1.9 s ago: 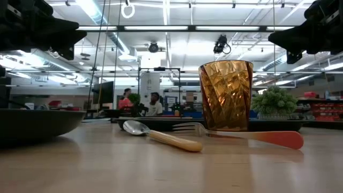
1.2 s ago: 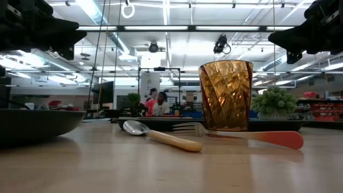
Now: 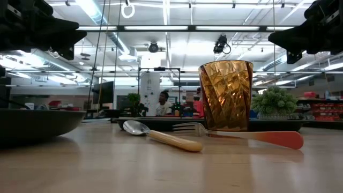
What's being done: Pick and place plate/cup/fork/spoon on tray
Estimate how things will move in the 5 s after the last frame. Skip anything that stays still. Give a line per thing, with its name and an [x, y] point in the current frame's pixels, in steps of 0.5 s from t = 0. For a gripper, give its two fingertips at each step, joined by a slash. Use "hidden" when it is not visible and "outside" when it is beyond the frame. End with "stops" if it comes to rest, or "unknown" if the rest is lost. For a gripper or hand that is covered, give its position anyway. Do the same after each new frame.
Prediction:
left gripper: [79, 24]/[87, 33] [79, 24]/[87, 33] [79, 24]/[87, 33] [79, 21]/[87, 29] [83, 12]/[89, 21] [95, 14]/[99, 23] [120, 33]/[121, 41] [145, 44]/[144, 51] [169, 50]/[167, 57] [193, 51]/[189, 59] [212, 54]/[206, 64]

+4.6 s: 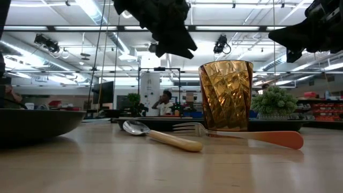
amber textured cup: [226, 96] [226, 96] [226, 96] [226, 96] [222, 97] [224, 97] [232, 79] [238, 90] [232, 97] [220, 104] [223, 107]
left gripper: [197, 49]/[193, 57] [215, 56]/[209, 66] [221, 69]/[211, 75] [222, 78]/[210, 80] [220, 76]/[215, 79] [224, 77]/[219, 78] [225, 66]/[221, 68] [228, 78]/[225, 81] [222, 86]/[220, 88] [213, 94]/[211, 95] [216, 92]/[213, 94]
right gripper: [269, 33]/[268, 36] [269, 30]/[268, 33] [269, 29]/[268, 33] [269, 29]/[268, 32] [269, 28]/[268, 32] [269, 28]/[268, 32] [269, 28]/[268, 32] [269, 27]/[268, 30] stops

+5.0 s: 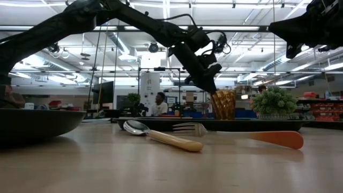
amber textured cup: [223, 107] [223, 107] [223, 107] [224, 107] [227, 107] [230, 107] [233, 107] stops
left gripper: [216, 92]/[213, 94] [219, 90]/[215, 91] [210, 98]/[207, 100] [209, 103]/[206, 104] [218, 101]/[215, 102] [222, 101]/[219, 102] [225, 102]/[223, 103] [227, 102]/[224, 103] [224, 97]/[222, 98] [205, 69]/[203, 70] [136, 68]/[133, 70]

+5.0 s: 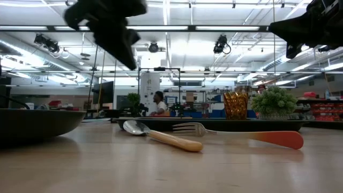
dark round plate: [23, 126] [23, 126] [23, 126] [23, 126] [24, 125] [29, 127] [91, 114] [152, 102] [214, 89] [214, 101] [213, 112]
left gripper: [136, 68]/[133, 70] [90, 87]/[87, 88] [59, 107]/[62, 106] [42, 122]/[51, 117] [35, 126]/[46, 121] [38, 124]/[43, 121] [84, 114]/[88, 112] [130, 103]/[134, 102] [176, 93]/[179, 92] [176, 103]/[179, 101] [176, 112]/[179, 110]

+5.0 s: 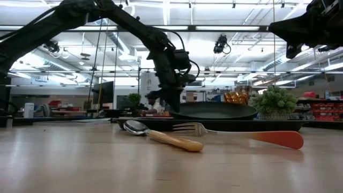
dark round plate: [213, 112] [217, 114] [219, 118] [220, 119] [223, 119] [235, 120] stops
left gripper: [176, 112]/[179, 110] [175, 109]/[179, 107] [172, 105]/[175, 104] [169, 111]/[172, 110] [173, 121]/[175, 120] [180, 120]/[183, 119] [180, 106]/[182, 105] [196, 84]/[200, 83] [216, 88]/[226, 84] [234, 107]/[244, 103] [231, 121]/[237, 117]

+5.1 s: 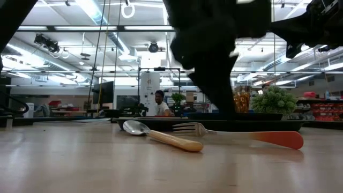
fork with orange handle: [240, 135] [237, 135] [229, 130] [207, 116] [170, 99] [164, 106] [163, 114] [164, 115] [167, 124] stops
left gripper: [230, 123]/[234, 119] [219, 139]/[222, 135] [211, 135]/[214, 132] [193, 118]/[197, 116] [165, 97]/[168, 96] [163, 104]/[166, 104] [162, 113]/[165, 113] [162, 114]/[165, 114] [165, 121]/[171, 120] [165, 121]/[171, 121] [162, 122]/[169, 122]

